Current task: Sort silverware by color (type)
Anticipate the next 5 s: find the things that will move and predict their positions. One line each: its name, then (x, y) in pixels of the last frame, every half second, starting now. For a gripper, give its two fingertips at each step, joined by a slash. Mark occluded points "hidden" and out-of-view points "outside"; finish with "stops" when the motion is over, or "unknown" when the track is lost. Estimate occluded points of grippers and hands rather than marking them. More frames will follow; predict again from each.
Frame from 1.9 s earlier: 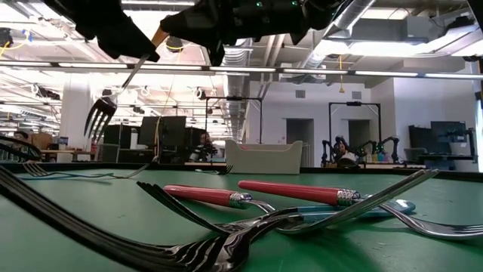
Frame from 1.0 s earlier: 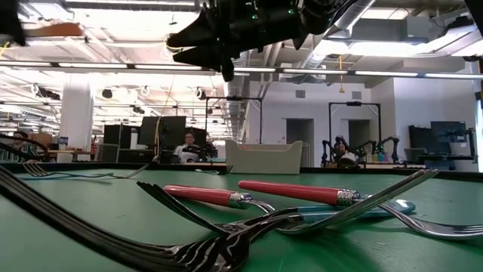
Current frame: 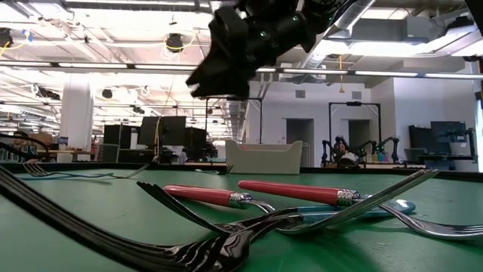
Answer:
blue-handled fork: (66, 174) (66, 174) (66, 174) (69, 174) (63, 174) (108, 125) (154, 97) (200, 68) (211, 59) (212, 54) (214, 50)
robot's left gripper: outside (88, 101)/(83, 99) (76, 155)/(68, 157) (68, 172)/(61, 175) (61, 181)/(60, 181) (113, 134)/(113, 134) (190, 86)/(190, 86) (211, 69)/(211, 69) (214, 65)/(214, 65) (217, 61)/(217, 61) (218, 51)/(217, 51)
robot's right gripper: (187, 83)/(193, 95) (215, 119)/(220, 126) (231, 133)/(235, 136) (236, 137)/(239, 139) (243, 142)/(247, 143) (271, 144)/(276, 147) (240, 82)/(243, 94) (210, 47)/(213, 59) (222, 69)/(224, 74) (219, 23)/(221, 38) (208, 38)/(212, 49)

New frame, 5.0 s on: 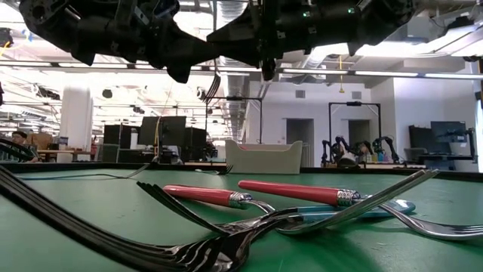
blue-handled fork: (214, 50) (257, 43) (291, 38) hidden hidden hidden hidden hidden hidden hidden hidden
blue-handled fork: (215, 172) (215, 172) (215, 172) (215, 172) (215, 172) (215, 172) (215, 172) (215, 172) (216, 171) (214, 152) (210, 121)
robot's left gripper: (218, 51)/(217, 51) (218, 53)/(217, 53) (218, 76)/(219, 74) (206, 104)/(208, 105) (205, 110)/(206, 111) (201, 116)/(203, 116) (174, 106)/(175, 106) (151, 117)/(152, 117) (143, 124)/(145, 124) (143, 123)/(145, 123) (187, 102)/(186, 101)
robot's right gripper: (208, 38)/(212, 49) (210, 39)/(210, 40) (316, 37)/(316, 38) outside outside (349, 75)/(359, 81) (236, 125)/(245, 126) (223, 165)/(227, 160) (228, 174)/(231, 169) (232, 165)/(232, 165) (239, 96)/(238, 96)

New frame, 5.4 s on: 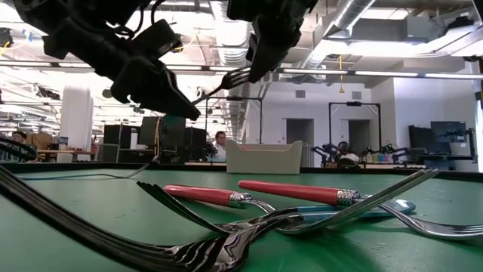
blue-handled fork: (206, 96) (204, 86) (205, 61) (210, 47) (246, 47) hidden hidden hidden hidden hidden hidden
blue-handled fork: (86, 175) (86, 175) (86, 175) (86, 175) (86, 175) (86, 175) (86, 175) (86, 175) (86, 175) (86, 175) (134, 137)
robot's left gripper: (199, 115)/(197, 117) (200, 110)/(200, 110) (216, 63)/(216, 63) (216, 50)/(216, 50) (213, 70)/(212, 68) (207, 96)/(208, 97) (205, 103)/(207, 104) (205, 102)/(207, 102) (144, 133)/(145, 132) (100, 166)/(100, 167) (100, 179)/(100, 179)
robot's right gripper: (252, 79)/(252, 80) (260, 73)/(260, 78) (235, 42)/(237, 55) (207, 20)/(209, 33) (230, 55)/(230, 56) (384, 64)/(384, 65) outside outside (379, 85)/(386, 83) (343, 123)/(348, 122) (313, 129)/(318, 129)

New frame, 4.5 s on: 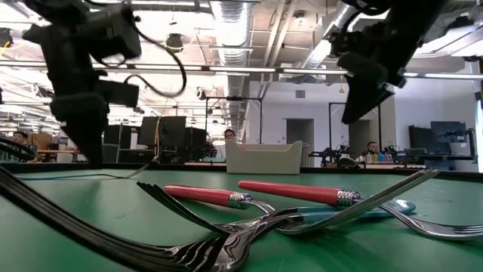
blue-handled fork: (86, 175) (134, 137) (182, 98) (206, 77) (242, 77) (306, 89) hidden hidden hidden hidden hidden
red-handled fork: (361, 202) (361, 202) (361, 202) (361, 202) (361, 202) (361, 202) (361, 202) (361, 202) (361, 202) (361, 202) (347, 200)
blue-handled fork: (272, 214) (272, 214) (272, 214) (272, 214) (272, 214) (272, 214) (272, 214) (272, 214) (272, 214) (272, 214) (261, 215)
robot's left gripper: (100, 166)/(100, 167) (100, 179)/(100, 179) (205, 86)/(205, 86) (215, 70)/(215, 70) (218, 59)/(218, 59) (211, 80)/(212, 79) (213, 89)/(213, 89) (211, 94)/(212, 94) (211, 97)/(212, 97) (196, 89)/(196, 88) (182, 60)/(182, 58)
robot's right gripper: (343, 123)/(348, 122) (313, 129)/(318, 129) (227, 90)/(231, 100) (210, 55)/(218, 68) (214, 52)/(214, 53) (316, 69)/(316, 70) outside outside (411, 90)/(417, 102) (305, 138)/(310, 152) (296, 205)/(305, 201)

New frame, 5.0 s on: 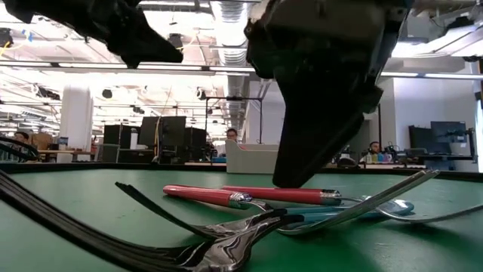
red-handled fork: (347, 200) (368, 194) (327, 174) (295, 150) (290, 118) (260, 113) hidden hidden hidden hidden hidden
blue-handled fork: (261, 215) (251, 216) stops
blue-handled fork: (200, 243) (217, 245) stops
robot's left gripper: (182, 60)/(182, 58) (177, 80)/(177, 79) (174, 88)/(174, 87) (178, 81)/(179, 80) (176, 84)/(178, 83) (170, 97)/(172, 96) (169, 99)/(170, 98) (175, 86)/(175, 84) (186, 76)/(188, 71) (167, 81)/(157, 73) (202, 110)/(179, 106)
robot's right gripper: (296, 205)/(305, 201) (294, 133)/(303, 136) (317, 204)/(329, 199) (274, 146)/(277, 145) (263, 109)/(265, 108) (249, 118)/(251, 115) (248, 126)/(256, 124) (271, 129)/(275, 131) (283, 122)/(293, 123) (299, 99)/(307, 106) (349, 87)/(353, 103)

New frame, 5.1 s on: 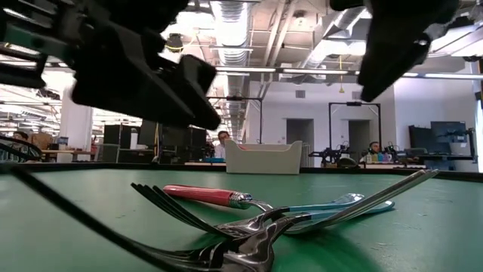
red-handled fork: (281, 206) (263, 165) (245, 124) (226, 82) (248, 98) hidden hidden hidden hidden hidden hidden
blue-handled fork: (251, 216) (249, 201) (247, 186) (244, 171) (240, 194) (240, 194) (240, 194) (242, 188) (254, 157) (265, 126) (272, 107)
blue-handled fork: (217, 245) (249, 232) (280, 220) (311, 207) (325, 224) stops
robot's left gripper: (213, 123)/(188, 121) (233, 190)/(199, 196) (231, 205)/(226, 207) (211, 87)/(209, 88) (240, 100)/(240, 101) (246, 124)/(246, 125) (240, 116)/(241, 120) (219, 88)/(215, 86) (183, 59)/(174, 53) (176, 56)/(170, 48) (179, 78)/(178, 72)
robot's right gripper: (362, 87)/(365, 103) (413, 75)/(411, 97) (392, 78)/(396, 97) (358, 83)/(367, 96) (350, 109)/(359, 107) (337, 107)/(348, 105) (329, 99)/(343, 102) (253, 99)/(273, 120) (209, 195)/(234, 197) (247, 196)/(249, 196) (253, 63)/(254, 63)

